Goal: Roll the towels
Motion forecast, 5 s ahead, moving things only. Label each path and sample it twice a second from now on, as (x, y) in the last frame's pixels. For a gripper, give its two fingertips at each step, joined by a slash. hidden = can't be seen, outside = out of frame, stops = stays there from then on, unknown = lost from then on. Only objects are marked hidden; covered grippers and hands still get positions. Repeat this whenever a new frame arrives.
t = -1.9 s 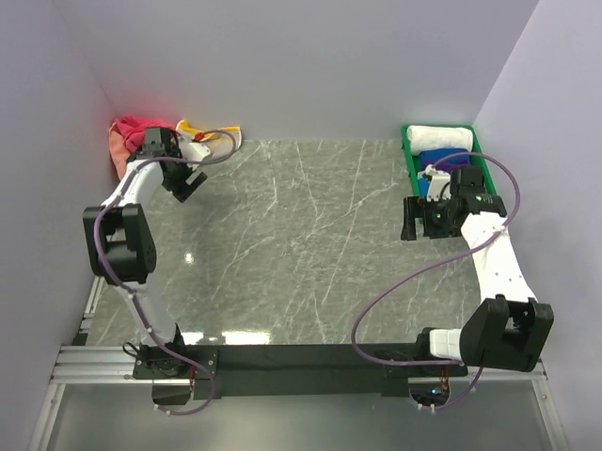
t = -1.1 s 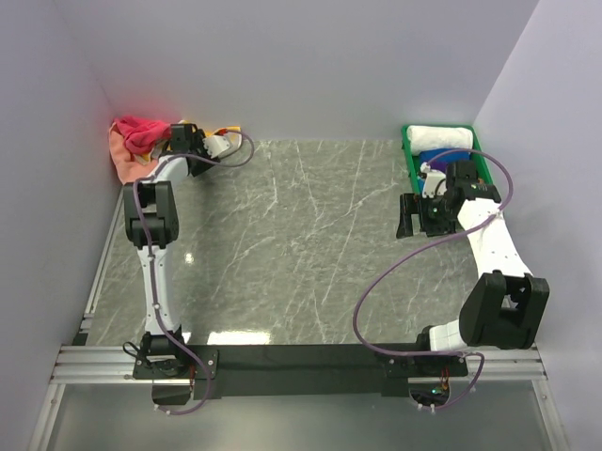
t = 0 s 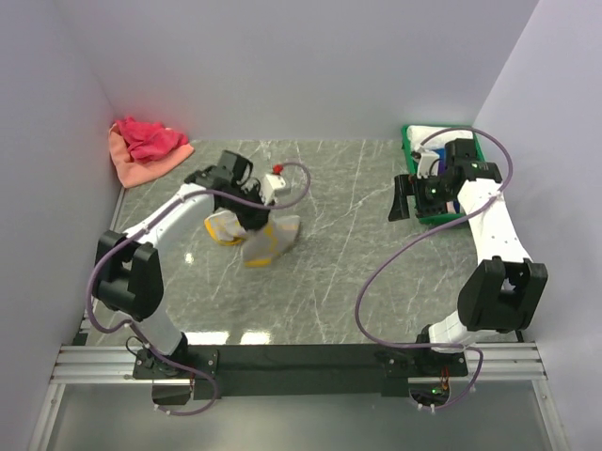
yellow and grey patterned towel: (256, 236) (263, 252) (263, 252) (263, 252) (261, 252) (252, 252) (252, 252) (252, 252) (253, 246) (251, 241) (247, 235)
robot's left gripper: (267, 225)/(267, 226) (245, 201)/(252, 208) (220, 207)/(232, 211) (210, 217)/(221, 220) (201, 226)/(201, 226) (178, 255)/(179, 255) (170, 240)/(186, 241) (180, 238)/(195, 240) (186, 239)/(186, 239) (175, 218)/(175, 218) (170, 258)/(170, 258)
robot's right gripper: (390, 218)/(414, 216) (360, 218)/(376, 213) (296, 222)/(310, 211) (264, 243)/(278, 228) (293, 242)/(293, 242) (303, 225)/(316, 214) (264, 234)/(277, 221) (291, 234)/(305, 223) (295, 238)/(295, 237) (316, 203)/(316, 203) (330, 229)/(330, 229)

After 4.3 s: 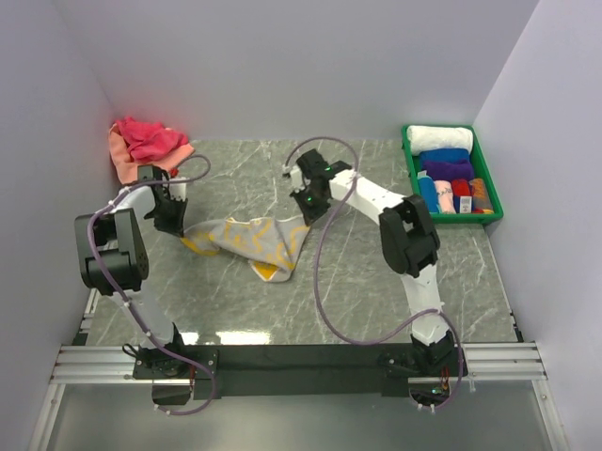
yellow and grey patterned towel: (253, 242) (249, 237) (246, 223) (246, 240) (252, 261) (252, 261) (254, 257) (264, 240) stops
robot's left gripper: (182, 234)/(182, 234) (170, 235)/(170, 235) (164, 206)/(164, 206) (160, 185)/(160, 185) (161, 266)/(172, 278) (165, 258)/(170, 260) (178, 248)/(180, 248) (183, 215)/(190, 217) (185, 251)/(187, 252) (186, 263)/(186, 263) (182, 268)/(182, 268)
robot's right gripper: (307, 223)/(307, 223) (326, 200)/(326, 200) (328, 197)/(328, 197) (337, 173)/(337, 173) (349, 258)/(365, 236) (326, 236)/(335, 228) (332, 238)/(338, 233) (346, 230)/(356, 225) (343, 247)/(346, 245) (342, 262)/(344, 260) (346, 267)/(348, 266)

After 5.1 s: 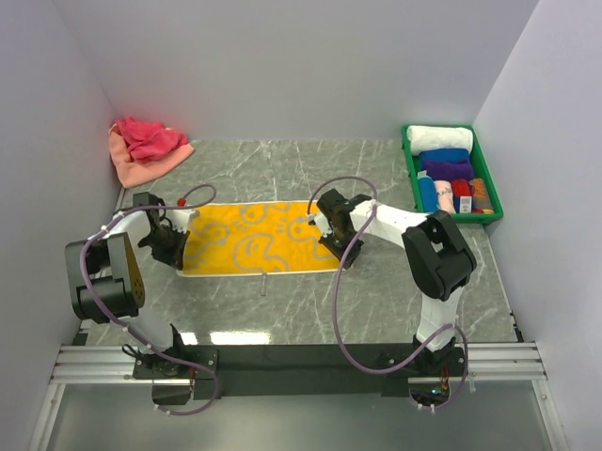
robot's left gripper: (181, 268)/(181, 268) (175, 259)/(179, 261) (169, 197)/(179, 199) (172, 198)/(182, 200) (178, 202)/(190, 204) (181, 204)/(191, 206) (191, 204)/(194, 205) (190, 202)/(190, 202) (184, 192)/(194, 194) (187, 205)/(195, 206) (192, 206)/(192, 206)
robot's right gripper: (347, 267)/(348, 266) (338, 271)/(348, 261) (338, 194)/(350, 188) (337, 206)/(347, 202) (337, 207)/(342, 205) (338, 205)/(338, 205) (337, 205)/(337, 205) (339, 204)/(339, 204) (340, 198)/(340, 198) stops

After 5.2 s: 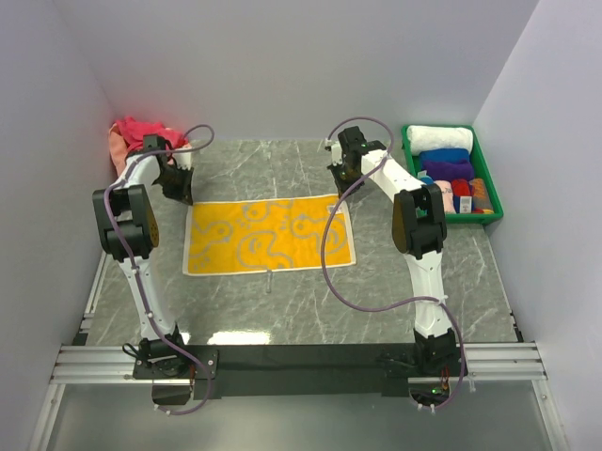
yellow and grey patterned towel: (269, 235) (267, 228) (267, 243) (267, 245) (267, 247) (265, 248) (265, 248) (265, 248) (267, 247) (270, 246) (274, 242)
robot's left gripper: (192, 203)/(192, 203) (185, 197)/(185, 197) (185, 235)/(185, 235) (184, 246)/(184, 246) (181, 245)/(181, 245) (177, 247)/(182, 250) (175, 244)/(181, 247) (177, 229)/(183, 230) (186, 234)/(186, 234) (181, 231)/(181, 231) (177, 221)/(189, 223)
robot's right gripper: (341, 198)/(341, 198) (344, 195)/(344, 195) (345, 227)/(345, 227) (348, 236)/(348, 236) (345, 245)/(345, 245) (341, 251)/(350, 244) (338, 249)/(347, 242) (341, 237)/(344, 235) (345, 235)/(347, 235) (350, 229)/(351, 228) (350, 219)/(361, 215)

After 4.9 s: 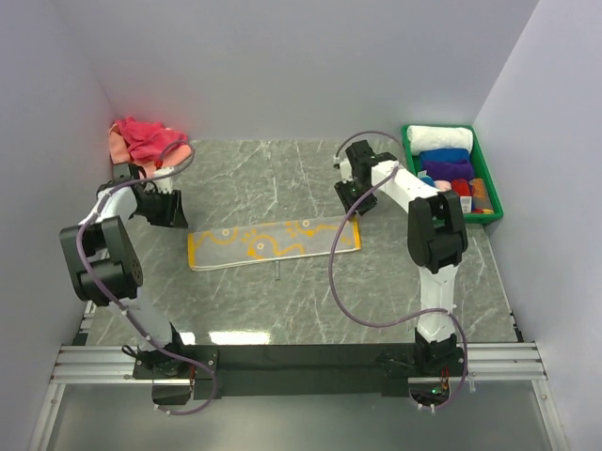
yellow and grey patterned towel: (274, 242) (274, 242) (273, 242) (295, 240) (278, 241) (275, 241) (273, 241) (273, 241) (273, 241) (270, 241) (267, 241)
robot's left gripper: (178, 224)/(188, 226) (178, 221)/(193, 224) (178, 221)/(193, 224) (171, 210)/(195, 215) (164, 206)/(190, 204) (163, 207)/(189, 204) (162, 207)/(189, 204) (180, 214)/(205, 216) (220, 245)/(220, 245) (222, 228)/(222, 228) (237, 204)/(242, 205)
robot's right gripper: (350, 219)/(360, 215) (350, 231)/(359, 229) (350, 236)/(350, 236) (372, 228)/(372, 228) (324, 228)/(324, 228) (309, 232)/(309, 232) (302, 233)/(303, 233) (300, 229)/(310, 227) (318, 210)/(324, 208) (323, 243)/(328, 242) (299, 271)/(306, 269)

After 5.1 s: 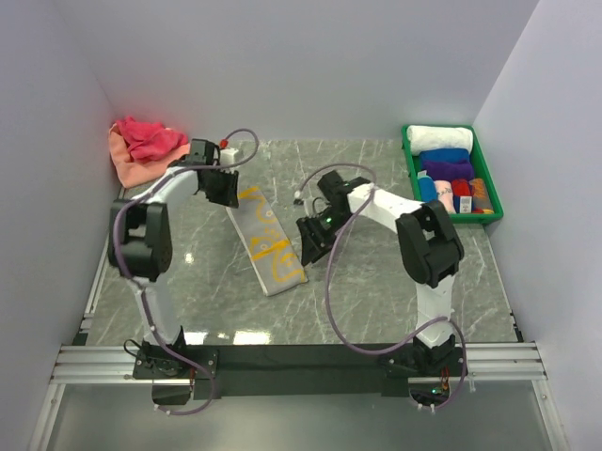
robot's left gripper: (234, 205)/(238, 206) (234, 224)/(234, 224) (248, 205)/(248, 205) (204, 174)/(226, 184) (236, 255)/(238, 273) (257, 280)/(253, 293) (257, 286)/(257, 286) (259, 291)/(259, 291) (263, 286)/(263, 286) (261, 291)/(261, 291) (260, 271)/(260, 271)
robot's right gripper: (302, 264)/(310, 262) (303, 270)/(311, 268) (282, 294)/(290, 292) (298, 255)/(309, 251) (267, 251)/(274, 250) (266, 269)/(271, 268) (271, 271)/(273, 270) (273, 262)/(275, 262) (272, 277)/(274, 276) (270, 260)/(272, 259) (273, 268)/(275, 267)

